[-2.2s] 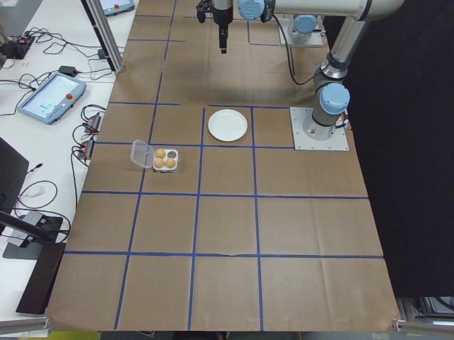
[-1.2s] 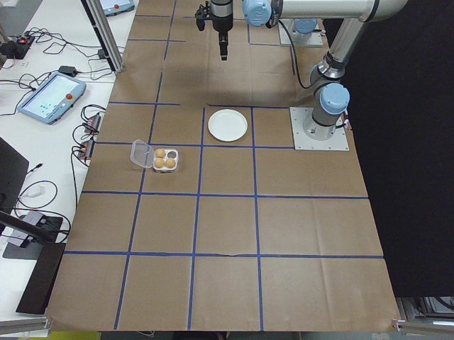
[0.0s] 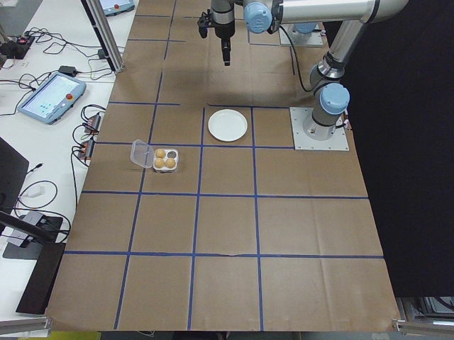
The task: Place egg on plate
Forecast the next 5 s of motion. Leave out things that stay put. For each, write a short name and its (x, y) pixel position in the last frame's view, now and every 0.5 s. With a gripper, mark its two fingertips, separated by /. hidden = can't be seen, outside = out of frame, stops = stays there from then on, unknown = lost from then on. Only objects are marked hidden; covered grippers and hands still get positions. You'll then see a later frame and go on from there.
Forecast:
brown egg: (170, 163) (170, 163) (170, 163) (170, 163) (170, 163) (170, 163) (170, 163) (170, 163) (169, 164) (171, 162) (175, 155)
black robot gripper: (227, 65)/(227, 59) (214, 99)/(214, 91) (201, 132)/(201, 123) (188, 164)/(189, 155) (182, 170)/(183, 160) (176, 176)/(177, 165) (170, 176)/(171, 164) (170, 174)/(170, 163) (169, 172)/(170, 163) (171, 169)/(171, 160) (175, 162)/(176, 154)

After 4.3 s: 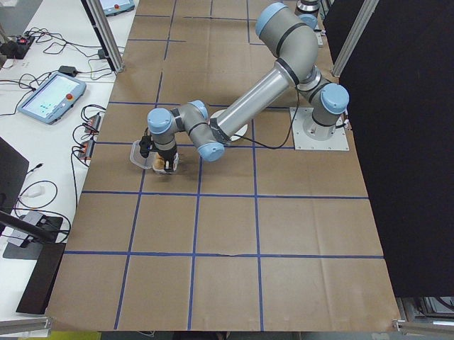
brown egg: (169, 164) (173, 157) (178, 151) (183, 143) (201, 129) (216, 118) (219, 122) hidden hidden hidden hidden
black robot gripper: (169, 171)/(170, 163) (174, 164)/(174, 156) (178, 157)/(179, 150) (183, 150)/(184, 143) (202, 135)/(203, 128) (218, 124)/(218, 117) (224, 127)/(223, 119) (202, 136)/(204, 131) (171, 148)/(178, 147) (157, 154)/(170, 153) (153, 158)/(170, 154)

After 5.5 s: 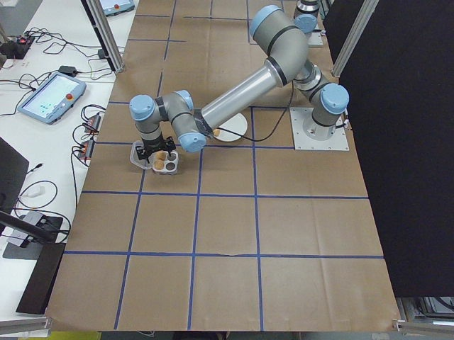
brown egg: (158, 164) (158, 164) (158, 164) (158, 164) (159, 164) (160, 164) (164, 157) (169, 146) (185, 132) (210, 115) (224, 108)
black robot gripper: (148, 161)/(170, 155) (149, 164)/(170, 157) (151, 166)/(170, 160) (152, 169)/(170, 162) (153, 168)/(169, 163) (154, 168)/(168, 163) (158, 161)/(171, 156) (163, 149)/(176, 145) (180, 135)/(191, 130) (205, 118)/(214, 112) (221, 113)/(228, 105)

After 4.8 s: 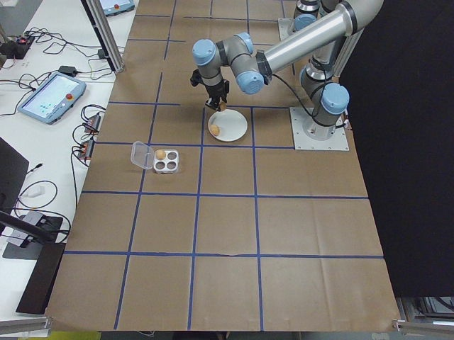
brown egg: (222, 106) (227, 111) (228, 117) (226, 122) (224, 127) stops
black robot gripper: (218, 110)/(226, 103) (223, 116)/(230, 108) (217, 124)/(222, 116) (200, 133)/(204, 125) (182, 142)/(185, 134) (173, 149)/(175, 141) (166, 157)/(167, 147) (160, 164)/(161, 152) (160, 164)/(162, 153) (160, 162)/(162, 153) (161, 158)/(162, 150)

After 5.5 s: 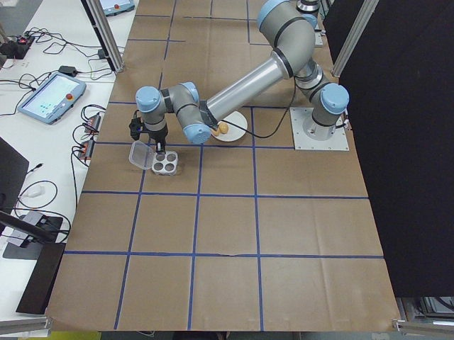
brown egg: (160, 147) (181, 134) (202, 122) (222, 111) (217, 117) stops
black robot gripper: (161, 154)/(162, 147) (182, 141)/(182, 134) (204, 128)/(203, 122) (224, 116)/(223, 110) (227, 119)/(225, 111) (231, 112)/(229, 104) (234, 102)/(232, 95) (227, 89)/(225, 81) (216, 74)/(214, 66) (206, 59)/(203, 51) (204, 57)/(201, 50)

